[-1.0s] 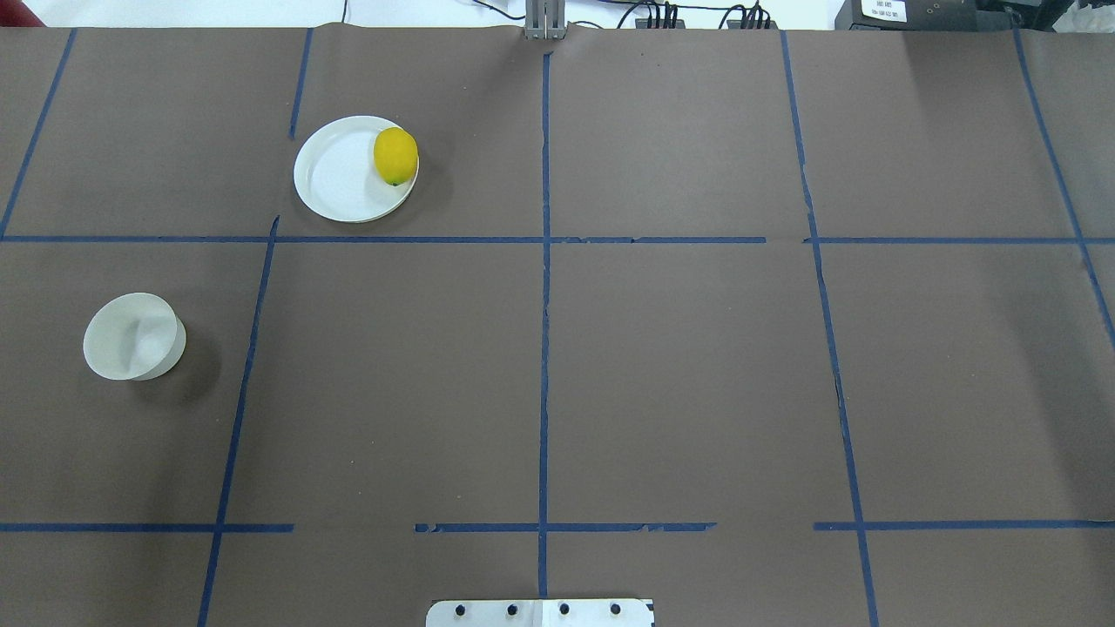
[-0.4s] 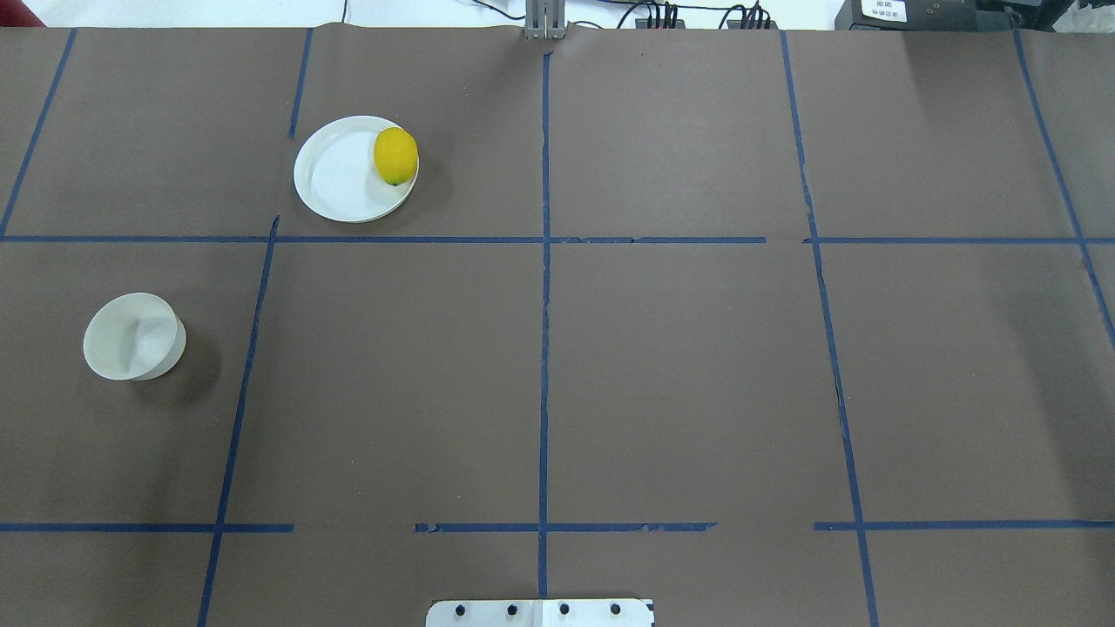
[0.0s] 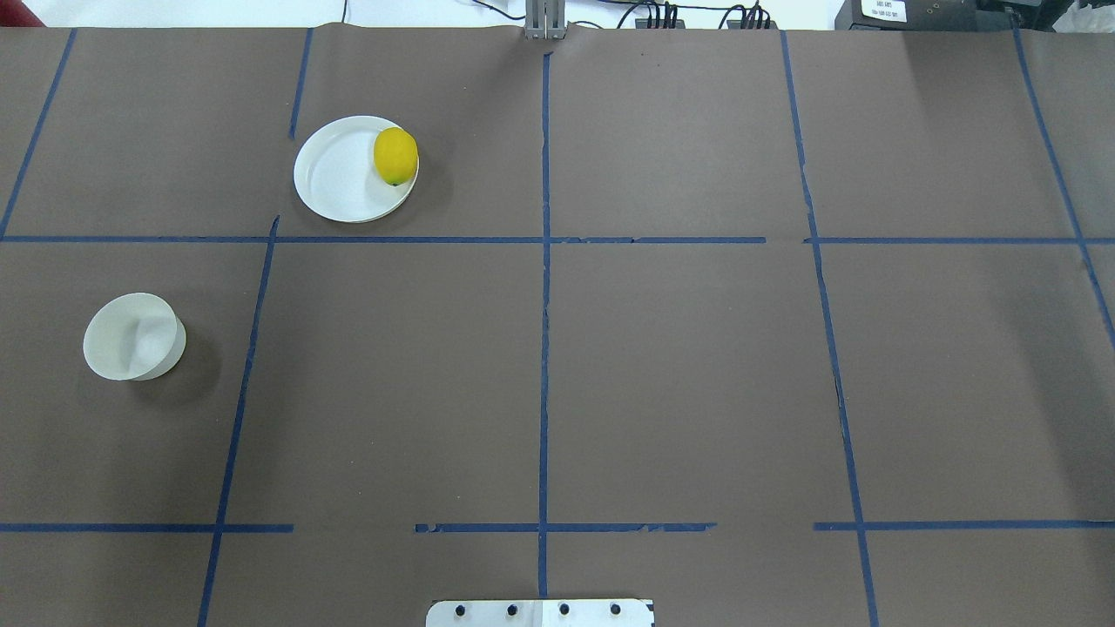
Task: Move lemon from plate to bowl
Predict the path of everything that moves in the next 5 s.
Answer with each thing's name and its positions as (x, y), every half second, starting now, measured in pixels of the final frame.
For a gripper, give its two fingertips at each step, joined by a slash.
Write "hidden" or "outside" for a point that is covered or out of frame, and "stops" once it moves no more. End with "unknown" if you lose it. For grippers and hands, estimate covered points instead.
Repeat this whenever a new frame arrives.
yellow lemon: (395, 155) (395, 155) (395, 155) (395, 155) (395, 155) (395, 155) (395, 155) (394, 158) (382, 131) (310, 114) (179, 148)
black robot gripper: outside outside (101, 85)/(181, 89) (242, 89)/(315, 85) (321, 118)/(388, 113) (347, 146)/(414, 141) (361, 157)/(425, 152) (368, 160)/(419, 156) (357, 132)/(408, 129) (284, 112)/(338, 112) (150, 139)/(209, 146)

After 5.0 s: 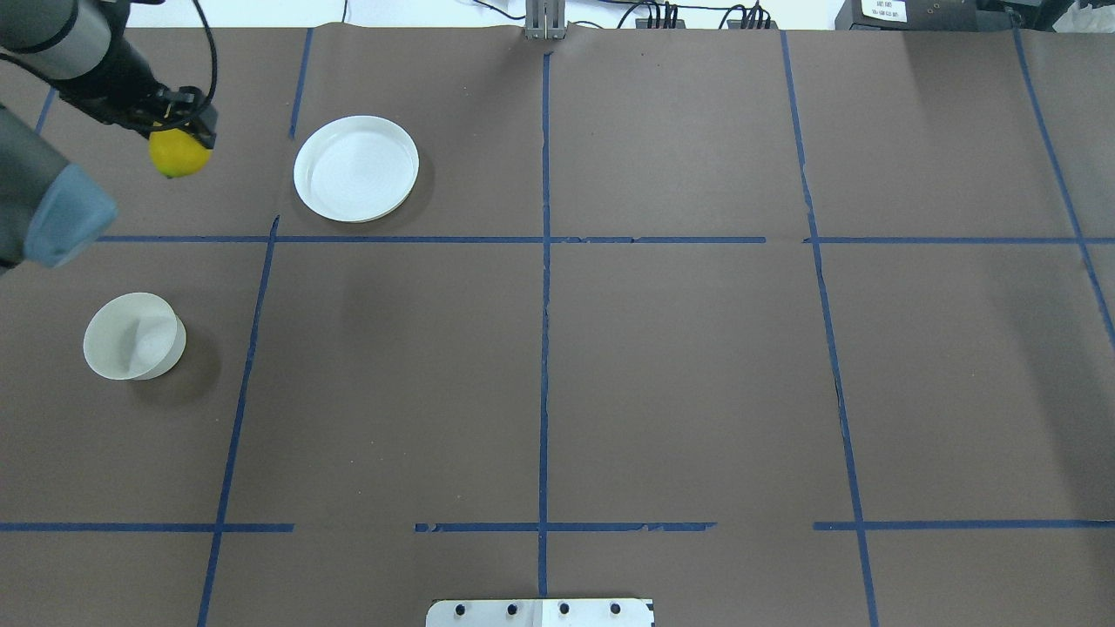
yellow lemon: (179, 148) (79, 235) (57, 298) (111, 337) (122, 343) (134, 337) stops
black robot gripper: (150, 139)/(209, 146) (51, 222)/(113, 229) (32, 283)/(90, 290) (90, 320)/(141, 327) (101, 327)/(150, 334) (88, 324)/(155, 329) (70, 310)/(139, 315) outside outside outside outside

